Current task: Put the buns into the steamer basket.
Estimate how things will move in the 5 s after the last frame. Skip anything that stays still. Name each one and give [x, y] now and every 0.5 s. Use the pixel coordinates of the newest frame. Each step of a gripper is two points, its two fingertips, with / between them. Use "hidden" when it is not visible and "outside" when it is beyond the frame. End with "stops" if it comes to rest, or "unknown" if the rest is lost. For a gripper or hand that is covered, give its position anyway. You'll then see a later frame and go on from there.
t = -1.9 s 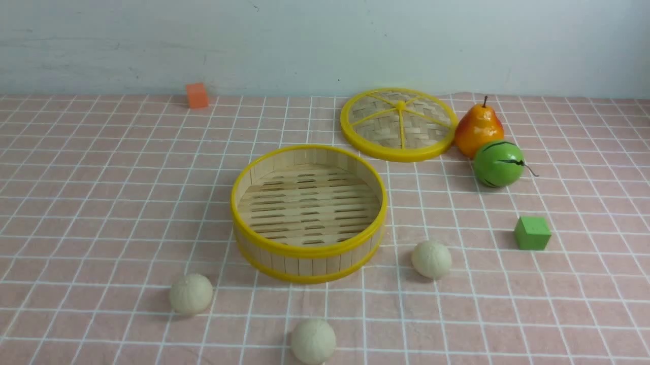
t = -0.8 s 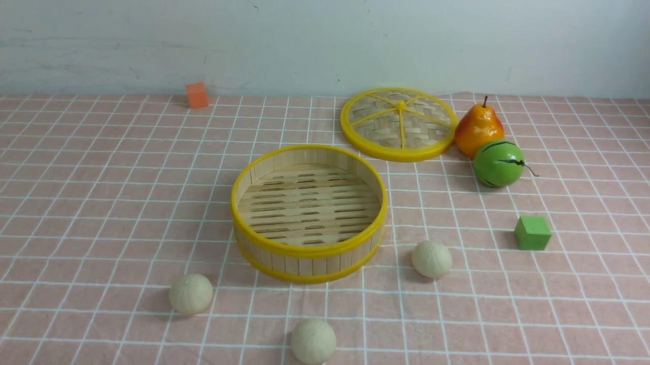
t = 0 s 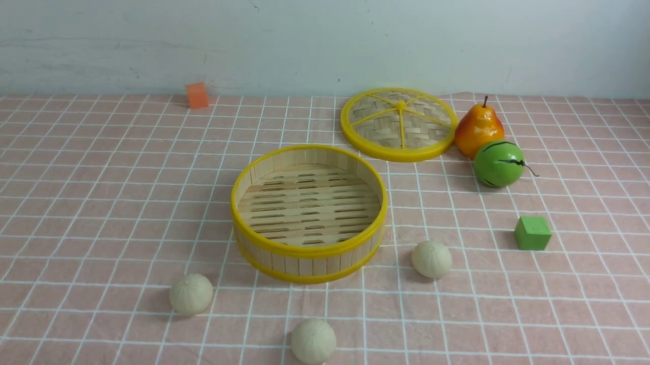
white bun: [191, 294] [191, 294] [191, 294] [191, 294] [191, 294] [191, 294] [201, 258] [244, 213] [267, 205] stops
robot's left gripper: outside outside/[19, 357] [14, 352]/[2, 333] [22, 281]/[22, 281] [107, 273]/[112, 274] [160, 270]/[208, 281] [186, 283]/[196, 286] [259, 173]/[260, 174] [260, 205]/[282, 211] [233, 139]/[281, 147] [267, 231]/[316, 252]
robot's right gripper: outside outside outside outside [530, 289]/[531, 288] [494, 316]/[496, 314] [492, 311]/[493, 308] [487, 304]/[490, 301] [488, 306]/[490, 302] [488, 306]/[491, 301] [560, 264]/[565, 258]

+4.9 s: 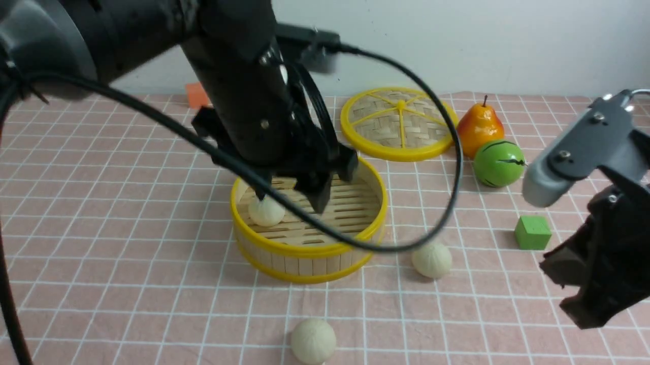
white bun: [313, 341] [313, 341] [314, 334] [311, 240] [309, 213] [308, 219] stops
white bun: [432, 259] [432, 259] [432, 259] [432, 259] [432, 259] [432, 259] [432, 259] [425, 252] [387, 212] [355, 185] [347, 208]
robot's left gripper: [268, 192]/[318, 209] [279, 322]/[323, 343] [306, 325]/[326, 335] [317, 179]/[318, 180] [300, 217]/[330, 226] [274, 111]/[321, 121] [176, 103]/[177, 103] [46, 310]/[46, 310] [2, 318]/[2, 318] [35, 322]/[35, 322] outside
robot's right gripper: [546, 272]/[551, 266] [572, 269]/[578, 263] [563, 274]/[569, 268] [568, 270]/[575, 264] [569, 266]/[576, 259] [558, 206]/[566, 202] [436, 226]/[462, 207] [415, 267]/[440, 247] [423, 189]/[426, 187] [346, 190]/[354, 185] [340, 180]/[377, 155]

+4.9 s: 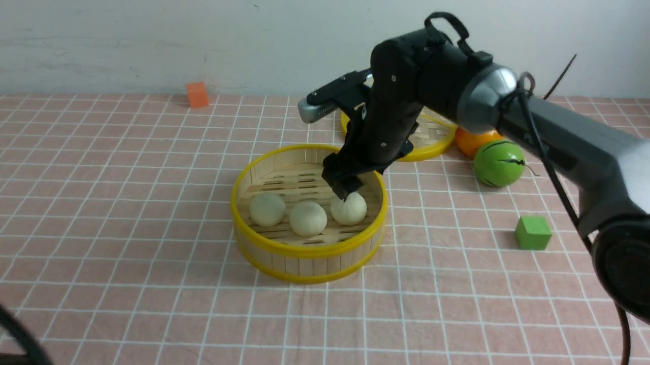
robot's right gripper: [338, 194]/[374, 170] [405, 39]/[416, 34] [502, 141]/[503, 141] [594, 249]/[595, 248] [607, 330]/[607, 330] [638, 354]/[638, 354] outside outside stops

